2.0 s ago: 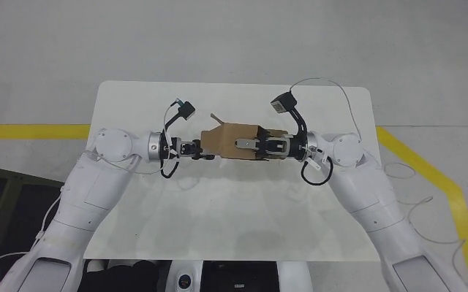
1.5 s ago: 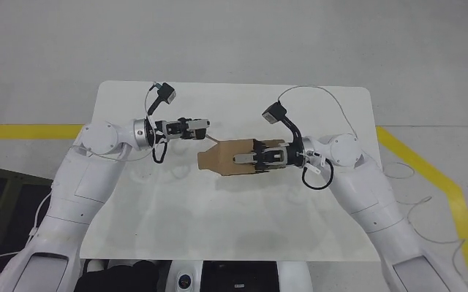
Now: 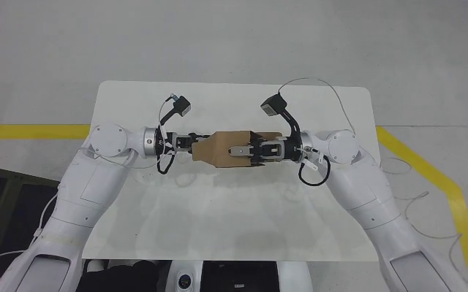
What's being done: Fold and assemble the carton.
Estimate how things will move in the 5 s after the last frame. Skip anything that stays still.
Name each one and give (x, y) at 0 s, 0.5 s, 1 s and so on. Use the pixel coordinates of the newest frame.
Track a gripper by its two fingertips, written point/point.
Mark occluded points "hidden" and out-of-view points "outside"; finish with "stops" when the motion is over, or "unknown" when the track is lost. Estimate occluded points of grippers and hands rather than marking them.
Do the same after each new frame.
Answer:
brown cardboard carton: (235, 149) (239, 145) (243, 140) (244, 142) (242, 142) (242, 143) (240, 145) (237, 147) (235, 148) (242, 148) (242, 150)
robot's left gripper: (213, 145)/(218, 142) (205, 134)/(205, 128) (208, 139)/(213, 141) (204, 133)/(210, 128) (207, 138)/(212, 135) (210, 144)/(215, 140) (212, 146)/(215, 143) (215, 151)/(218, 149) (215, 152)/(218, 149) (208, 141)/(212, 138) (200, 129)/(209, 151)
robot's right gripper: (228, 151)/(228, 151) (240, 140)/(240, 140) (238, 140)/(238, 140) (237, 143)/(237, 143) (235, 143)/(235, 143) (232, 144)/(232, 144) (229, 148)/(229, 148) (225, 149)/(225, 149) (225, 150)/(225, 150) (231, 144)/(231, 144) (228, 149)/(228, 149)

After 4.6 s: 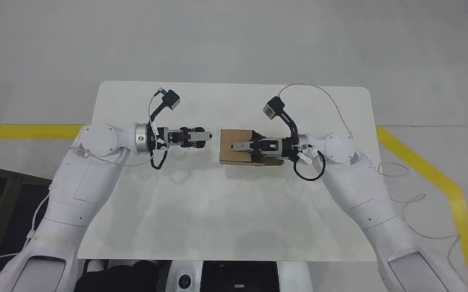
brown cardboard carton: (244, 147) (241, 151) (238, 151) stops
robot's left gripper: (205, 137)/(210, 136) (199, 127)/(209, 150) (207, 123)/(217, 164) (217, 125)/(222, 168) (224, 126)/(230, 167) (227, 127)/(232, 169) (228, 128)/(233, 169) (227, 129)/(233, 169) (229, 132)/(234, 173) stops
robot's right gripper: (231, 146)/(231, 146) (228, 148)/(228, 148) (226, 146)/(230, 151) (233, 144)/(237, 151) (250, 155)/(250, 155) (254, 158)/(254, 159) (249, 165)/(249, 165) (249, 176)/(249, 176) (247, 164)/(247, 164) (240, 157)/(240, 157) (236, 153)/(236, 153)

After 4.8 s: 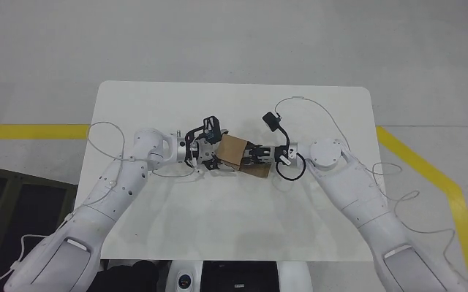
robot's right gripper: (238, 154)/(238, 154) (237, 153)/(237, 153) (257, 148)/(257, 148) (254, 142)/(254, 142) (249, 152)/(249, 152) (253, 157)/(253, 158) (244, 161)/(244, 161) (237, 158)/(237, 158) (232, 155)/(232, 155) (234, 153)/(234, 153) (258, 158)/(258, 158)

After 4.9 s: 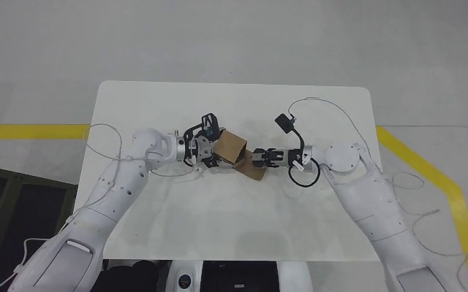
robot's right gripper: (250, 157)/(250, 157) (266, 169)/(269, 170) (254, 168)/(259, 171) (245, 160)/(252, 162) (238, 154)/(247, 157) (237, 150)/(247, 155) (239, 149)/(244, 152) (241, 150)/(245, 152) (244, 153)/(247, 155) stops

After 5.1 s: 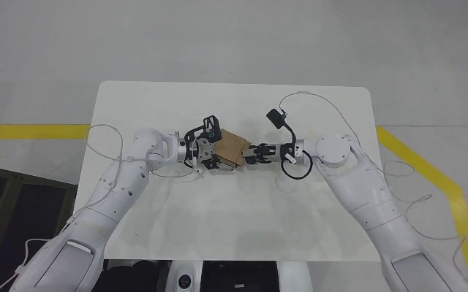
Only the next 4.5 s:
robot's left gripper: (224, 134)/(232, 172) (225, 134)/(232, 172) (224, 133)/(232, 171) (225, 133)/(232, 171) (223, 131)/(232, 169) (217, 123)/(227, 160) (197, 98)/(210, 128) (166, 64)/(186, 95) (157, 57)/(179, 89) (157, 57)/(179, 89)
robot's right gripper: (241, 153)/(244, 154) (238, 152)/(241, 153) (241, 154)/(244, 156) (238, 161)/(238, 161) (237, 159)/(237, 159) (249, 149)/(253, 150) (277, 133)/(285, 121) (307, 106)/(324, 90) (320, 92)/(341, 75) (320, 93)/(341, 75)

